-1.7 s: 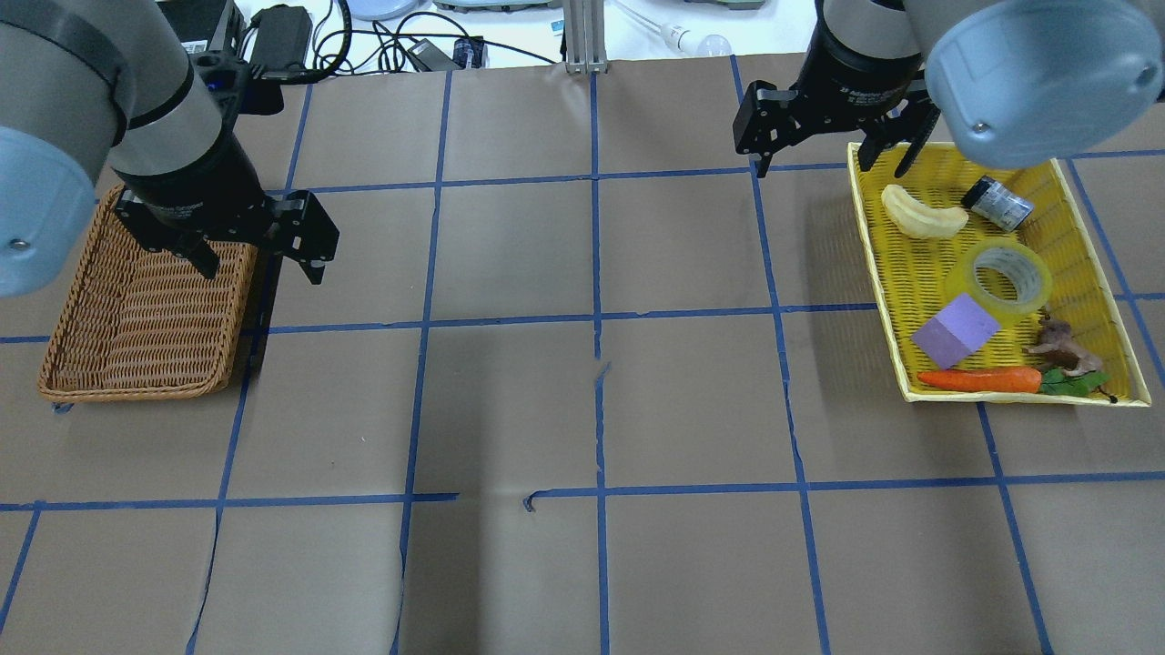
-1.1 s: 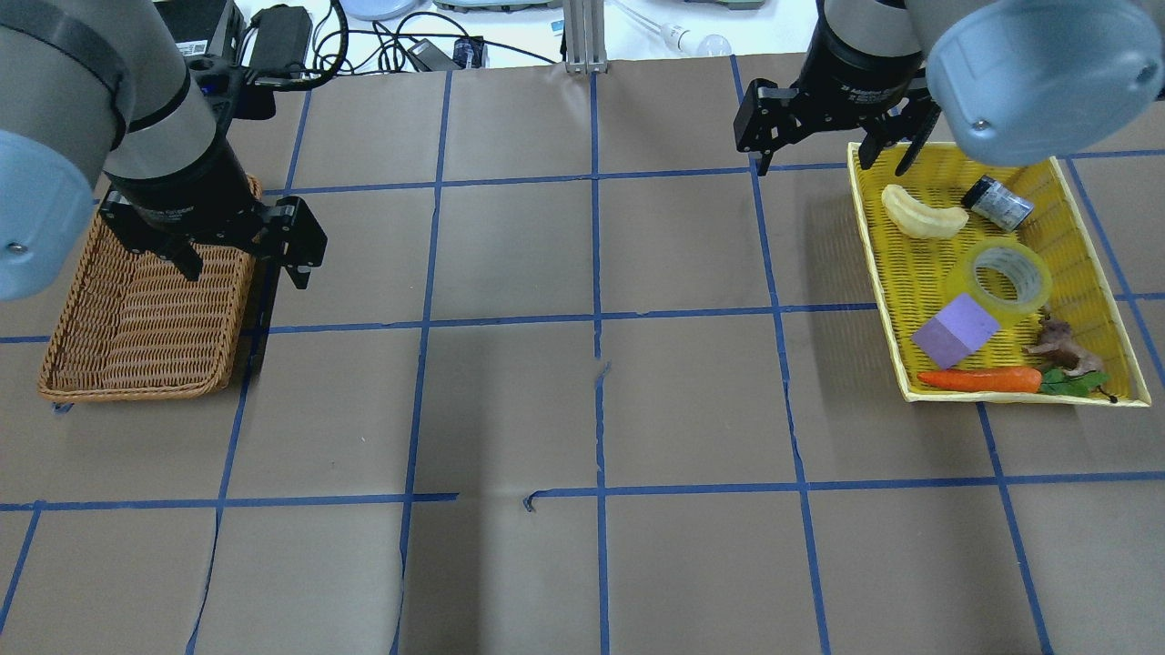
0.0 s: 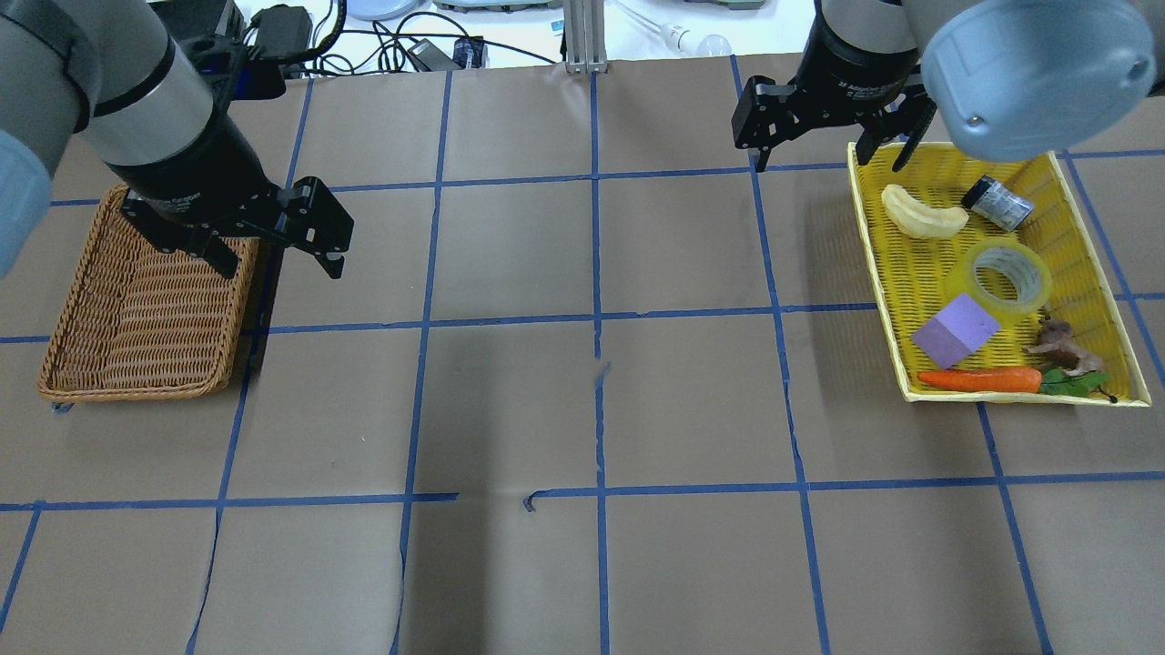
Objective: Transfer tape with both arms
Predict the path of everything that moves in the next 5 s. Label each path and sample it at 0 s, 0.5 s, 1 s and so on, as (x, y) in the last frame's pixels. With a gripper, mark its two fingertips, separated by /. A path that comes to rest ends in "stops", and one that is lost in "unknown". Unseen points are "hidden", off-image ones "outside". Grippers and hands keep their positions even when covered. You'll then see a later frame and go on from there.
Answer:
yellow tape roll: (1003, 280) (1003, 280) (1003, 280) (1003, 280) (1003, 280) (1003, 280) (1003, 280) (1003, 280) (1002, 243) (983, 197) (825, 170)
robot's left gripper: (239, 270)/(336, 269) (242, 277)/(339, 274) (237, 288)/(334, 287) (224, 290)/(322, 291) stops
robot's right gripper: (762, 163)/(856, 157) (769, 157)/(861, 155) (798, 154)/(891, 153) (818, 159)/(909, 153) (957, 181)/(1031, 160) (1030, 247)/(1084, 218) (1018, 275)/(1064, 248) (1015, 280)/(1045, 264) (1036, 255)/(1049, 249) (1023, 173)/(1038, 166) (862, 129)/(877, 124)

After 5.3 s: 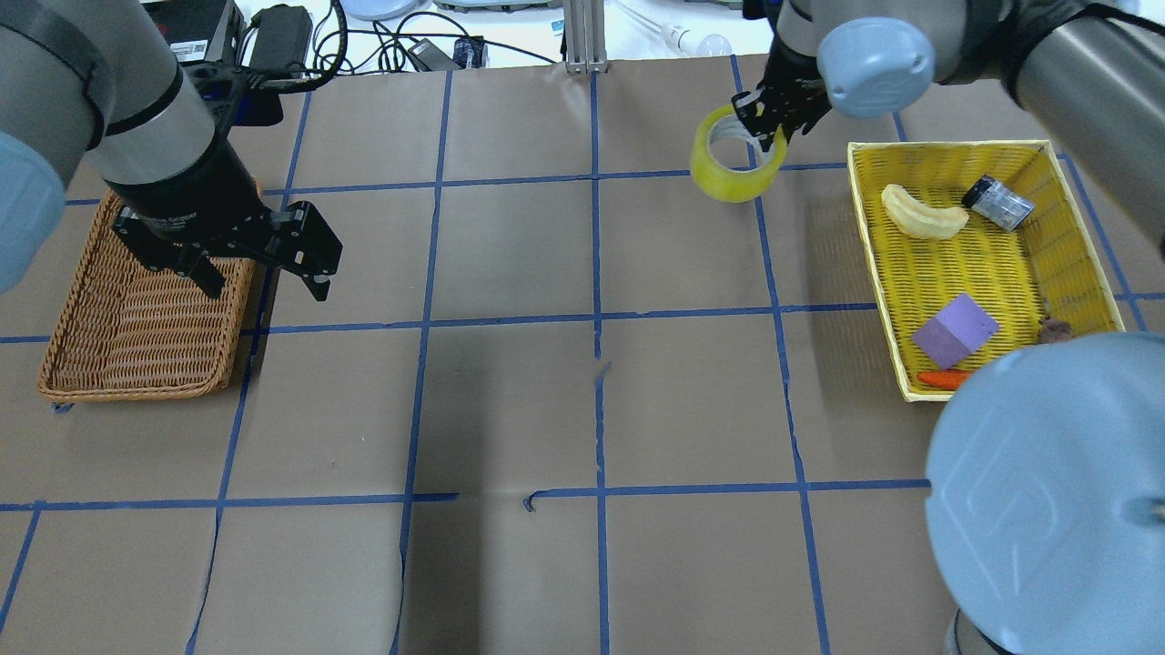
yellow tape roll: (737, 155) (690, 170) (643, 184) (596, 199) (593, 200) (593, 200) (593, 200) (593, 200) (586, 193) (551, 163) (410, 123)
robot's left gripper: (224, 291)/(321, 292) (223, 290)/(320, 291) (223, 284)/(319, 285) (193, 266)/(289, 260) (223, 234)/(312, 229) (348, 167)/(420, 158) (468, 171)/(529, 166) (521, 191)/(576, 188) (551, 203)/(580, 202) (544, 181)/(558, 181) (375, 111)/(391, 111)
robot's right gripper: (765, 143)/(780, 140) (643, 168)/(657, 166) (616, 187)/(629, 185) (603, 187)/(640, 180) (608, 147)/(675, 134) (728, 175)/(814, 168) (784, 232)/(881, 226) (785, 226)/(884, 220) (790, 207)/(890, 202) (796, 177)/(897, 173) (796, 175)/(897, 172)

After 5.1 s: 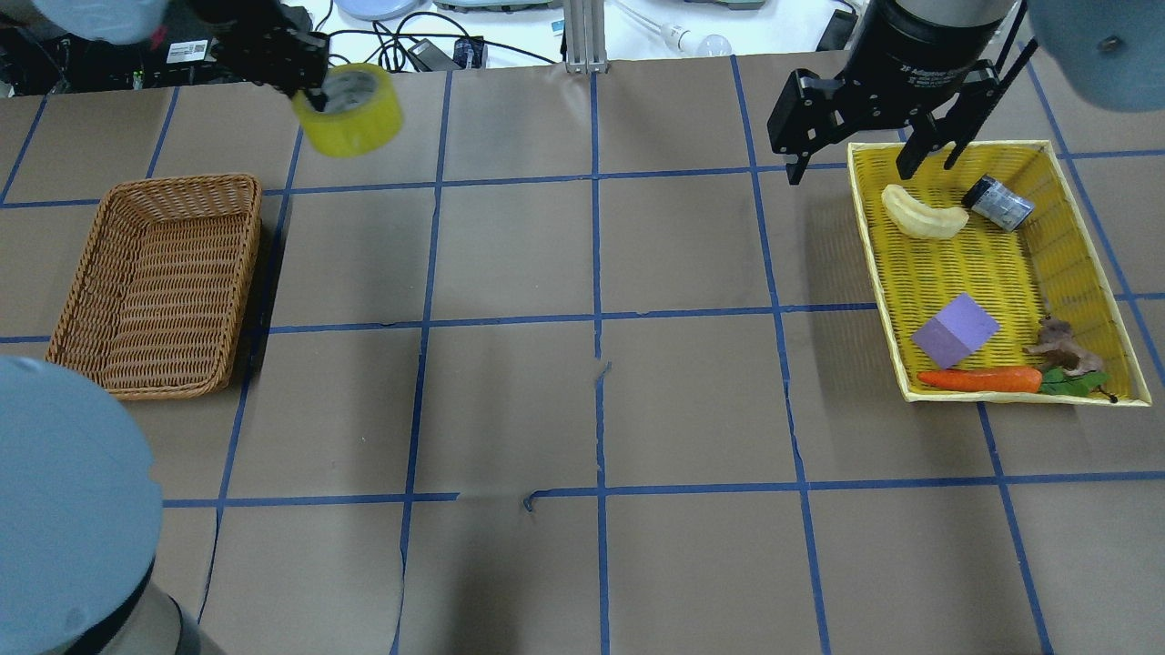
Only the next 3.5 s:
yellow tape roll: (348, 109) (181, 181) (164, 260) (165, 287) (167, 298) stops
robot's left gripper: (305, 107)/(321, 107) (128, 175)/(143, 176) (127, 248)/(140, 251) (122, 274)/(137, 277) (70, 255)/(129, 263) (134, 200)/(211, 199) (274, 192)/(361, 189) (291, 194)/(381, 194)

